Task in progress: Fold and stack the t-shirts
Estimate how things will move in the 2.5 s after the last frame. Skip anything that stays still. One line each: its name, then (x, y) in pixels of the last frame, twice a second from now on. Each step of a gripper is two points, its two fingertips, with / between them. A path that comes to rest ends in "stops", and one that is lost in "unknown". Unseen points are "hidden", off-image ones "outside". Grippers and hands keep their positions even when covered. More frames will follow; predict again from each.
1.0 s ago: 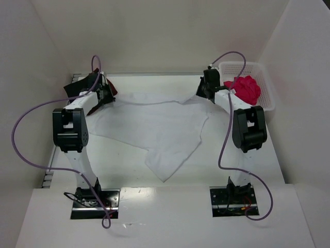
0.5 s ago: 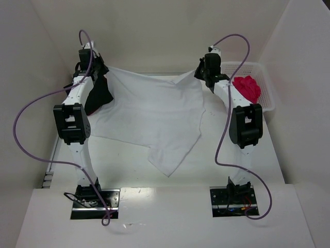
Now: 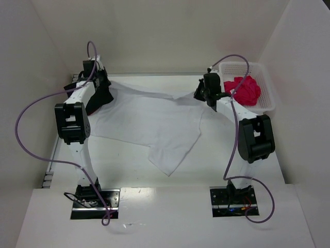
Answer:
robot's left gripper: (110, 83)/(110, 83) (104, 93)/(104, 93) (104, 94)/(104, 94) (96, 93)/(108, 88) (82, 78)/(98, 71) (86, 77)/(101, 71)
robot's right gripper: (195, 94)/(195, 94) (187, 111)/(187, 111) (188, 122)/(193, 123) (188, 108)/(192, 109) (186, 112)/(186, 112) (187, 112)/(187, 112)

